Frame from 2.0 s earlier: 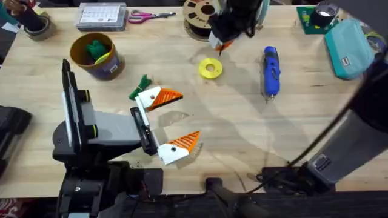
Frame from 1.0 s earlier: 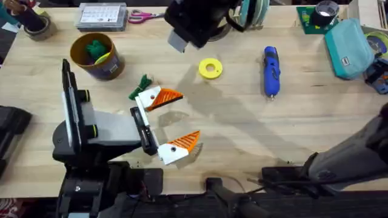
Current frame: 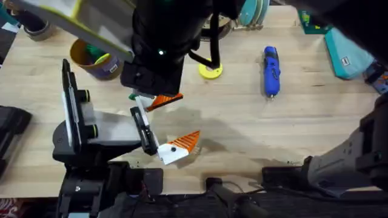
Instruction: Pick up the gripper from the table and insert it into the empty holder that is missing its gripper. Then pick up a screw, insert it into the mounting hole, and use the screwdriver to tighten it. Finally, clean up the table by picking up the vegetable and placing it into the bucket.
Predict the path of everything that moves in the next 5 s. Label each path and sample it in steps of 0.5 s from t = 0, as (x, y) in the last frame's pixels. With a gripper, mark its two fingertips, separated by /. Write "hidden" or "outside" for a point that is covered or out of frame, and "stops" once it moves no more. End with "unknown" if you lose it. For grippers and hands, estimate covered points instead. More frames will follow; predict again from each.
right gripper: (154, 87)/(155, 90) (151, 89)/(153, 91) (151, 90)/(152, 92) (151, 92)/(152, 94) (152, 93)/(153, 96) stops

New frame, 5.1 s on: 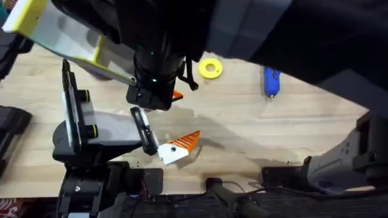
small black screw: hidden hidden hidden hidden (152, 97) (152, 97) (152, 97) (152, 97) (153, 98) (155, 105) (158, 111)
left gripper: (183, 96)/(200, 130) (183, 96)/(200, 130) (183, 96)/(199, 130) (183, 96)/(199, 130) (183, 96)/(199, 131) (183, 96)/(199, 131) (183, 96)/(199, 131) (183, 96)/(199, 131) (184, 97)/(199, 129) (187, 103)/(196, 122) (190, 109)/(193, 115)
right gripper: (152, 95)/(153, 97) (152, 96)/(153, 98) (157, 81)/(151, 111) (162, 71)/(153, 108) (181, 46)/(166, 85) (211, 42)/(195, 77) (232, 67)/(227, 101) (233, 72)/(233, 108) (236, 69)/(236, 105) (251, 56)/(248, 86) (267, 43)/(260, 67)

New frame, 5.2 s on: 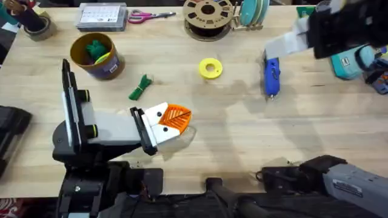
blue electric screwdriver: (272, 72) (272, 72) (272, 72) (272, 72) (272, 72) (272, 72) (271, 71) (278, 59) (288, 3) (252, 2) (217, 1)
right gripper: (273, 38)/(264, 59) (269, 45)/(275, 60) (265, 52)/(285, 60) (262, 59)/(292, 61) (257, 63)/(286, 65) (255, 66)/(281, 67) (264, 67)/(278, 68) (272, 50)/(287, 52) (281, 0)/(299, 0) outside outside

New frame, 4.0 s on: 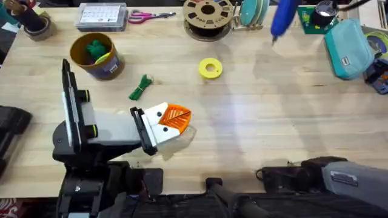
blue electric screwdriver: (288, 3) (252, 2) (217, 1) (186, 2) (174, 15) (161, 27) (148, 38) (132, 47) (122, 53) (114, 58) (113, 63)
right gripper: (281, 0)/(299, 0) outside outside outside outside outside (128, 3)/(122, 13) (116, 16)/(109, 41) (111, 25)/(105, 60) (106, 33)/(104, 77) (105, 40)/(105, 83)

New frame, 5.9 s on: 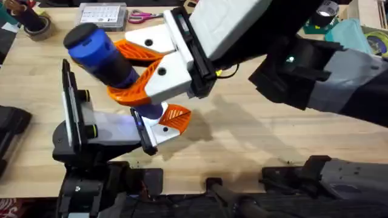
blue electric screwdriver: (115, 73) (113, 67) (115, 64) (118, 61) (121, 64) (122, 65) (123, 66) (125, 67) (129, 66) (132, 68) (129, 71)
right gripper: (105, 50)/(107, 88) (105, 45)/(106, 85) (107, 41)/(108, 81) (111, 39)/(111, 77) (114, 42)/(113, 79) (115, 43)/(114, 79) (116, 44)/(115, 80) (118, 45)/(116, 80) (123, 44)/(120, 79) (127, 46)/(125, 82) (125, 50)/(123, 87)

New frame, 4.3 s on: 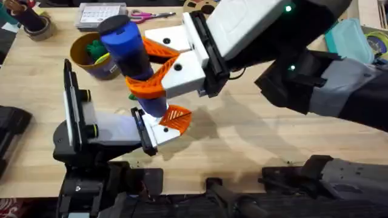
small black screw: hidden hidden hidden (159, 114) (159, 114) (159, 114) (158, 113) (158, 113) (158, 111) (151, 99) (132, 81)
blue electric screwdriver: (134, 66) (129, 71) (129, 71) (126, 32) (138, 27) (241, 0) (256, 30) (262, 56) (262, 66) stops
left gripper: (192, 111)/(192, 113) (192, 111)/(192, 113) (192, 111)/(192, 113) (191, 111)/(192, 113) (191, 111)/(192, 113) (190, 110)/(191, 112) (190, 109)/(191, 111) (190, 108)/(190, 110) (189, 108)/(191, 112) (182, 96)/(195, 118) (164, 76)/(190, 102)
right gripper: (128, 44)/(125, 78) (125, 50)/(123, 87) (125, 50)/(122, 87) (104, 0)/(97, 17) (113, 0)/(104, 7) outside (252, 33)/(246, 47) (251, 49)/(247, 62) (252, 55)/(248, 78) (263, 23)/(250, 57) (283, 2)/(269, 18)

